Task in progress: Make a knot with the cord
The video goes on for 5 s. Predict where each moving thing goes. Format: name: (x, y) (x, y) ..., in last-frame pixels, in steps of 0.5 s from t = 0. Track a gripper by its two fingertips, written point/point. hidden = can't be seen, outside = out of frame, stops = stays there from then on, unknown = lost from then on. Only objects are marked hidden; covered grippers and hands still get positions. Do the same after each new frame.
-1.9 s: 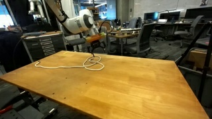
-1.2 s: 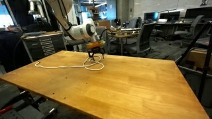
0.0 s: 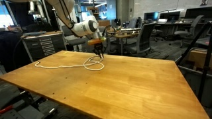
gripper: (104, 58)/(101, 58) (102, 49)/(96, 50) (102, 56)/(93, 59) (104, 59)/(95, 61) (105, 60)/(96, 62) (105, 60)/(97, 62) (105, 61)/(101, 62) (102, 61)/(101, 62) (99, 51)/(99, 51) (100, 50)/(97, 51) (102, 55)/(94, 58)

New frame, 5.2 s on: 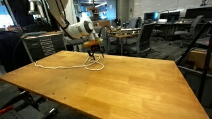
white cord: (79, 65) (79, 65) (79, 65) (79, 65) (80, 63) (78, 63) (75, 65) stops
gripper: (103, 57)/(95, 60) (102, 61)/(97, 62) (99, 62)/(98, 62) (98, 62)/(98, 62) (100, 52)/(99, 52) (87, 44)/(87, 44) (77, 59)/(77, 59) (80, 61)/(76, 61) (88, 56)/(79, 58) (91, 57)/(83, 60) (91, 60)/(85, 62)

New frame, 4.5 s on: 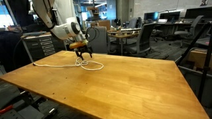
white cord: (75, 65) (76, 65) (76, 65) (84, 64) (88, 59) (90, 56) (95, 53) (97, 54) (98, 57) (99, 61) (98, 64)
gripper: (91, 58)/(84, 60) (91, 60)/(85, 62) (90, 62)/(89, 62) (97, 56)/(96, 56) (104, 39)/(103, 39) (107, 28)/(106, 29) (120, 11)/(119, 12) (126, 7)/(125, 8) (125, 28)/(124, 29) (124, 49)/(123, 50) (121, 52)/(113, 55)

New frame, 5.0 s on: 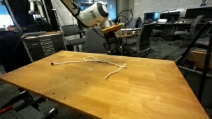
white cord: (98, 64) (98, 64) (98, 64) (98, 64) (98, 64) (98, 64) (98, 64) (98, 64) (98, 64) (88, 63) (71, 60)
gripper: (121, 52)/(113, 55) (107, 43)/(99, 49) (92, 44)/(84, 50) (82, 54)/(75, 59) (79, 57)/(74, 62) (76, 57)/(73, 62) (75, 60)/(73, 65) (77, 61)/(77, 62) (79, 58)/(79, 59) (68, 52)/(68, 53) (44, 46)/(43, 46)

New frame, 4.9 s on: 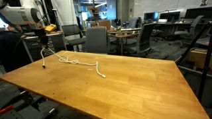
white cord: (70, 62) (75, 55) (80, 47) (84, 41) (87, 44) (94, 47) (104, 46) (113, 47) (114, 56) (115, 65) (115, 68)
gripper: (48, 48)/(47, 48) (50, 40)/(50, 41) (67, 21)/(66, 21) outside outside outside (113, 9)/(112, 10) outside outside (91, 34)/(91, 34) (82, 40)/(78, 44)

